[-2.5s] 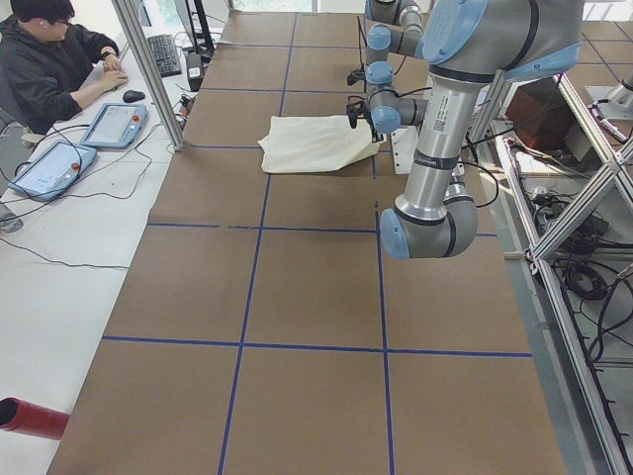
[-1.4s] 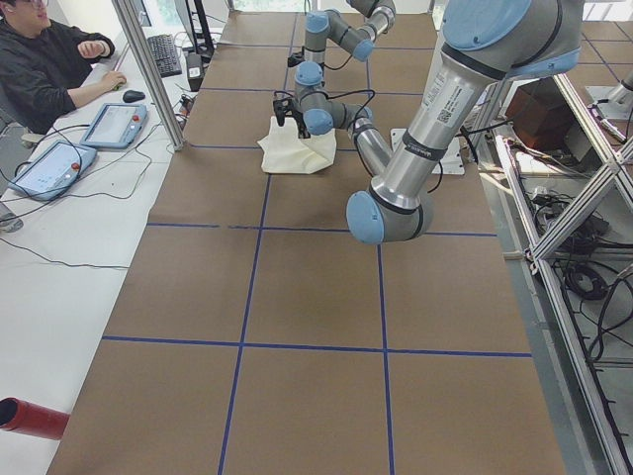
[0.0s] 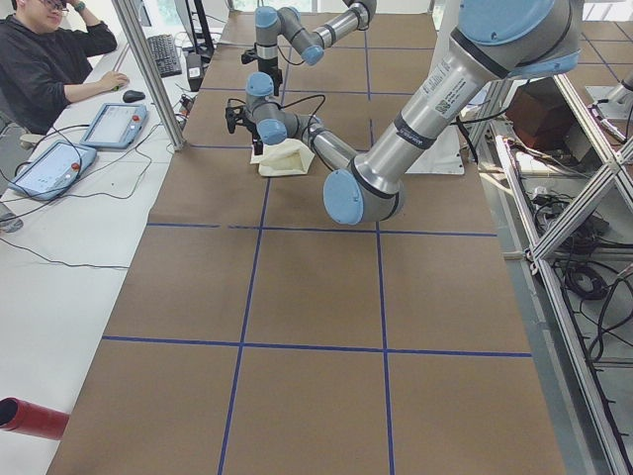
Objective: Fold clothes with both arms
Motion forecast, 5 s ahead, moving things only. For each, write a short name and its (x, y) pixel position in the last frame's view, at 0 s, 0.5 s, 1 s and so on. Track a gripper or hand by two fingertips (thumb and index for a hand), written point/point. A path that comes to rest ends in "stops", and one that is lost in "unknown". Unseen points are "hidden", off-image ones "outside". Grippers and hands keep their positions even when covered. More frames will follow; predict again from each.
cream cloth garment: (284, 146) (284, 146) (284, 146) (284, 146) (284, 146) (284, 146) (284, 146) (287, 146) (295, 145) (303, 145) (305, 144)
robot's left gripper: (257, 155)/(254, 134) (266, 151)/(264, 129) (269, 152)/(267, 131) (270, 152)/(268, 131) (275, 154)/(273, 132) (290, 161)/(289, 139) (294, 164)/(293, 142) (306, 157)/(305, 136) (325, 154)/(323, 132) (345, 151)/(343, 129) (352, 153)/(350, 131)
robot's right gripper: (265, 106)/(277, 98) (279, 128)/(287, 116) (278, 132)/(283, 118) (268, 122)/(272, 107) (258, 110)/(262, 95) (253, 94)/(258, 82) (252, 88)/(257, 77) stops

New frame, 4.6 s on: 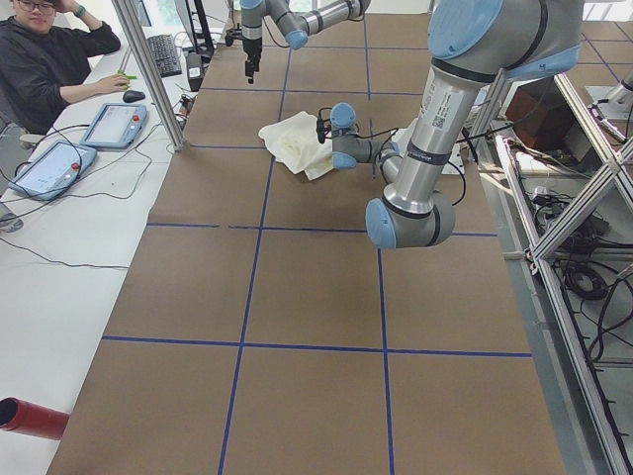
human hand on the left: (122, 76)/(130, 80) (122, 77)/(130, 81) (122, 77)/(130, 81) (119, 74)/(127, 79) (109, 65)/(117, 71) (103, 58)/(111, 65) (104, 58)/(112, 65) (104, 59)/(112, 66) (104, 60)/(112, 66) (104, 61)/(113, 67) (86, 53)/(96, 58)
human hand on the right: (59, 11)/(49, 4) (60, 10)/(51, 3) (61, 9)/(52, 3) (67, 17)/(61, 12) (88, 45)/(87, 50) (102, 62)/(104, 73) (102, 62)/(105, 73) (102, 62)/(105, 73) (102, 62)/(105, 73) (103, 62)/(106, 73) (99, 68)/(101, 78)
robot's left gripper: (347, 150)/(345, 128) (349, 155)/(347, 132) (310, 168)/(311, 144) (252, 195)/(262, 172) (216, 268)/(238, 245) (231, 340)/(256, 312) (243, 354)/(260, 322) (262, 340)/(270, 306) (276, 342)/(282, 307) stops
robot's right gripper: (253, 84)/(258, 73) (253, 83)/(258, 72) (261, 72)/(266, 61) (280, 49)/(280, 37) (304, 20)/(302, 11) (322, 10)/(319, 3) stops

